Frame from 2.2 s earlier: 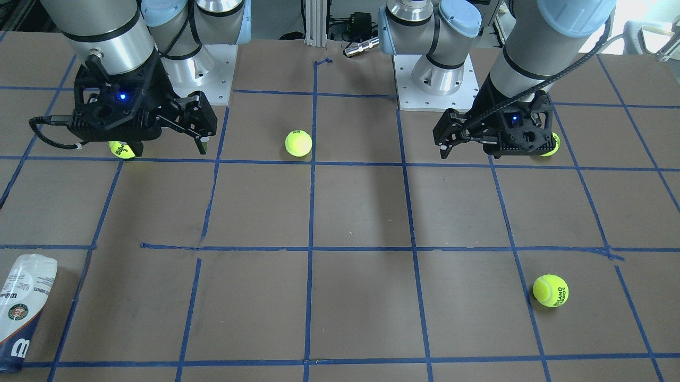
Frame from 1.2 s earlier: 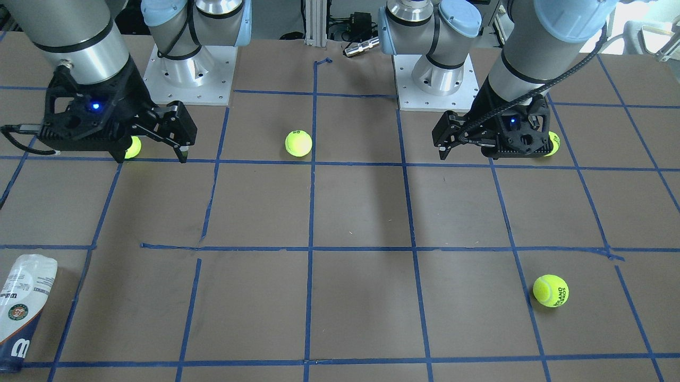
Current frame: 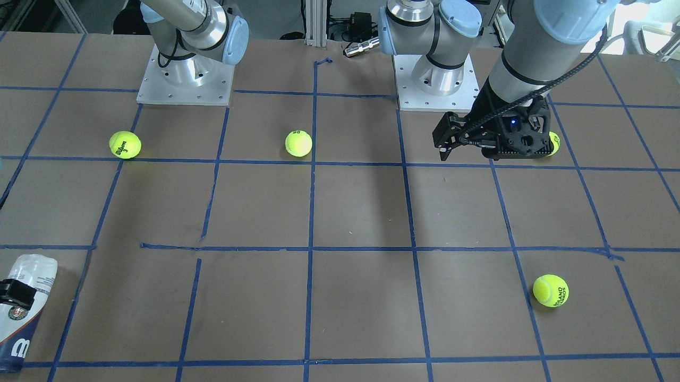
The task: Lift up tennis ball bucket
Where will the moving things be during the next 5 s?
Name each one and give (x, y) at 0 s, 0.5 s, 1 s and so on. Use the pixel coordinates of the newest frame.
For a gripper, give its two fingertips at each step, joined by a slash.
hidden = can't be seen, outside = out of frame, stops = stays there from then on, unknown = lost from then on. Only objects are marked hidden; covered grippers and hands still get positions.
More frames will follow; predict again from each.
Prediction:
white and blue tennis ball can: (21, 311) (21, 311) (21, 311) (20, 311) (24, 305) (98, 296) (209, 289) (306, 279) (332, 258) (352, 243) (353, 244)
robot's left gripper: (491, 157)/(444, 157) (492, 157)/(444, 158) (491, 158)/(444, 158) (492, 156)/(444, 157) (495, 156)/(448, 157) (526, 157)/(480, 162) (559, 156)/(514, 163) (568, 158)/(522, 163) (574, 158)/(529, 163) stops
robot's right gripper: (30, 306)/outside (37, 323)/outside (49, 319)/(3, 321) (45, 317)/(5, 320) (45, 307)/(10, 311) (158, 296)/(124, 315) (265, 283)/(242, 312) (325, 262)/(318, 293) (352, 234)/(356, 261) (353, 232)/(358, 258) (353, 228)/(359, 262)

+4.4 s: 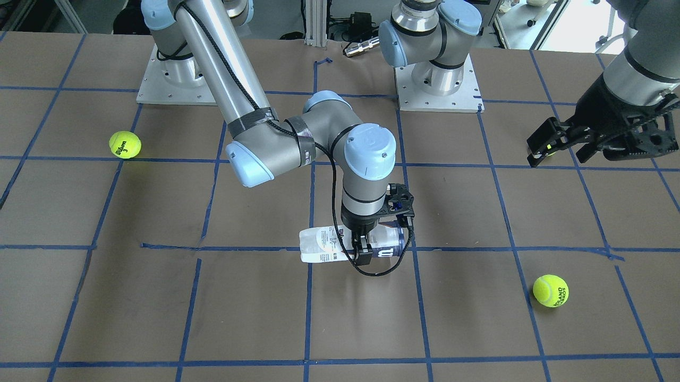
robot's left gripper: (576, 159)/(532, 164) (575, 162)/(531, 166) (571, 164)/(527, 167) (549, 174)/(508, 175) (495, 207)/(463, 203) (455, 228)/(428, 222) (425, 237)/(400, 230) (403, 237)/(379, 229) (397, 238)/(373, 231) (384, 238)/(371, 233) (392, 253)/(384, 251)
robot's right gripper: (353, 231)/(358, 258) (353, 230)/(358, 262) (351, 224)/(355, 260) (317, 215)/(309, 256) (241, 180)/(212, 223) (191, 150)/(140, 183) (182, 132)/(123, 147) (183, 126)/(124, 130) stops

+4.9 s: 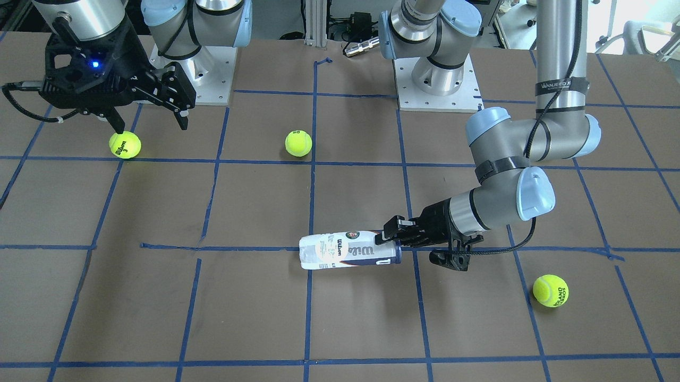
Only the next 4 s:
white and blue tennis ball can: (350, 250) (376, 268) (403, 286) (410, 294) (401, 295) (395, 296) stops
robot's left gripper: (388, 249)/(381, 247) (403, 268)/(401, 268) (414, 277)/(414, 277) (395, 277)/(395, 277) (378, 279)/(378, 279) (390, 275)/(354, 273) (407, 254)/(354, 250) (471, 220)/(414, 215) (507, 178)/(453, 173)

